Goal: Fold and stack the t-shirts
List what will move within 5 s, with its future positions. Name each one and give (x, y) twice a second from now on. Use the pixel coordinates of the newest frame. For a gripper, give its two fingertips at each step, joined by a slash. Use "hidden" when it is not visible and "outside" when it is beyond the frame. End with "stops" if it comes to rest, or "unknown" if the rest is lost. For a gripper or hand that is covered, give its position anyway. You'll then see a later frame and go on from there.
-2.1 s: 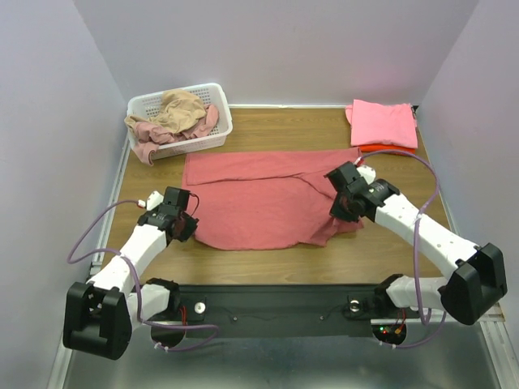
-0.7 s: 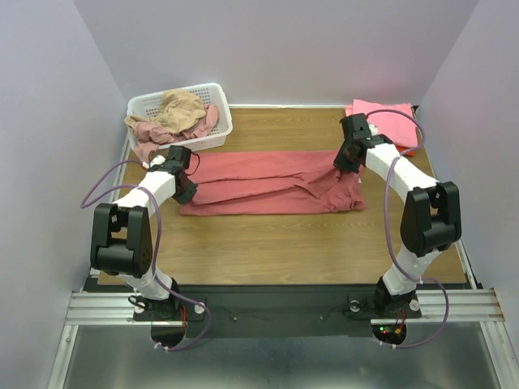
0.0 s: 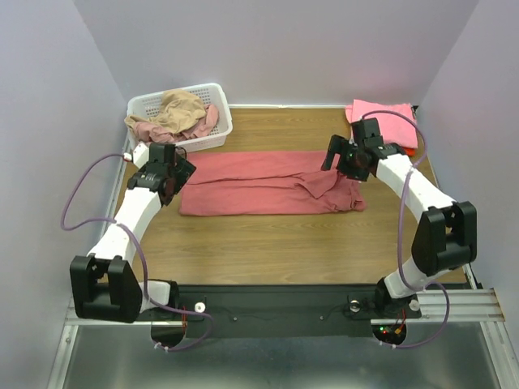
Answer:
dusty red t-shirt: (272, 183) (272, 183) (272, 183) (272, 183) (272, 183) (264, 181) (252, 177) (264, 197) (269, 201) stops
left gripper: (174, 194)/(195, 169) (180, 217)/(204, 191) (180, 219)/(205, 194) (188, 211)/(214, 188) (202, 198)/(228, 178) (208, 207)/(233, 189) (212, 223)/(237, 205) (273, 262)/(297, 247) (294, 268)/(319, 257) (261, 262)/(286, 248) (209, 277)/(234, 254)
right gripper: (323, 169)/(344, 177) (314, 178)/(337, 186) (307, 171)/(329, 180) (308, 172)/(331, 182) (315, 186)/(338, 196) (311, 179)/(333, 187) (298, 158)/(321, 161) (280, 139)/(302, 143) (275, 131)/(297, 136) (282, 156)/(305, 160) (297, 221)/(321, 224)

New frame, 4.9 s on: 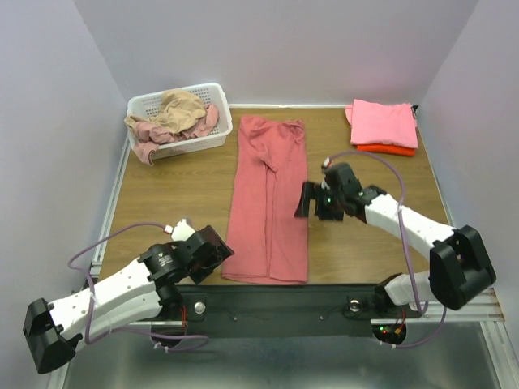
dusty red t-shirt: (269, 201) (269, 201) (269, 201) (269, 201) (269, 201) (269, 188) (268, 177) (268, 171) (268, 169) stops
left gripper: (207, 277)/(233, 253) (218, 276)/(240, 257) (225, 278)/(237, 267) (228, 279)/(234, 274) (230, 276)/(234, 273) (233, 243)/(236, 240) (234, 206)/(237, 202) (241, 178)/(245, 175) (240, 171)/(244, 168) (235, 170)/(253, 162) (226, 178)/(250, 168)
right gripper: (296, 216)/(320, 219) (299, 240)/(323, 245) (297, 266)/(320, 269) (294, 278)/(312, 280) (297, 277)/(302, 278) (287, 250)/(291, 252) (294, 210)/(298, 212) (298, 190)/(302, 193) (298, 182)/(302, 184) (294, 177)/(308, 182) (293, 174)/(315, 183)

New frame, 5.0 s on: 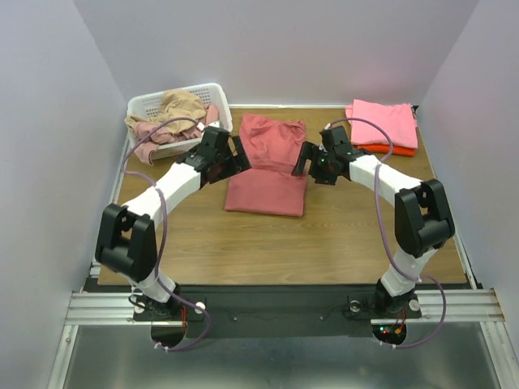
dusty red t-shirt: (268, 166) (268, 166) (269, 166) (271, 173) (272, 199) (275, 199) (273, 187) (269, 182) (270, 178) stops
left gripper: (226, 177)/(250, 168) (219, 207)/(239, 195) (224, 210)/(234, 203) (232, 217)/(235, 213) (241, 244)/(243, 241) (245, 227)/(247, 224) (233, 194)/(235, 191) (229, 173)/(231, 170) (230, 162)/(233, 158) (225, 161)/(242, 148) (225, 166)/(245, 152)
right gripper: (293, 174)/(315, 182) (292, 203)/(311, 211) (295, 211)/(306, 216) (302, 218)/(305, 221) (315, 231)/(318, 234) (319, 214)/(321, 217) (311, 176)/(314, 178) (305, 159)/(308, 162) (304, 153)/(307, 155) (299, 145)/(315, 154) (301, 149)/(321, 157)

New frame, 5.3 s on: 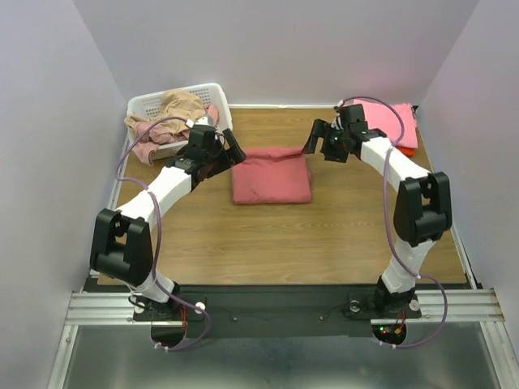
dusty red t-shirt: (272, 175) (272, 175) (272, 175) (272, 175) (272, 175) (271, 175) (270, 175) (294, 157) (325, 133) (348, 115) (357, 107)
left gripper: (225, 170)/(246, 157) (234, 165)/(255, 153) (241, 158)/(262, 149) (240, 156)/(261, 147) (232, 187)/(233, 167) (224, 218)/(205, 188) (223, 216)/(201, 188) stops
right gripper: (303, 152)/(325, 160) (286, 147)/(307, 153) (274, 149)/(294, 155) (284, 149)/(305, 156) (290, 163)/(311, 170) (294, 179)/(311, 184) (293, 180)/(298, 182) (315, 154)/(319, 156) (340, 124)/(344, 127) (357, 103)/(361, 106) (365, 95)/(369, 98)

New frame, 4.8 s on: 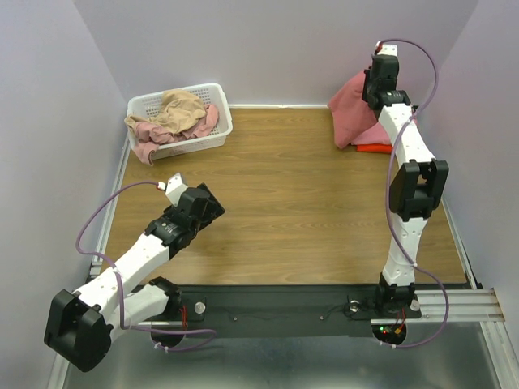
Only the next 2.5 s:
dusty red t-shirt: (356, 109) (361, 105) (374, 107) (378, 120) stops
right gripper: (363, 96)/(367, 99) (371, 94)/(375, 97) (392, 99)/(396, 101) (400, 111)/(406, 115) (400, 103)/(417, 114) (372, 166)/(391, 178)

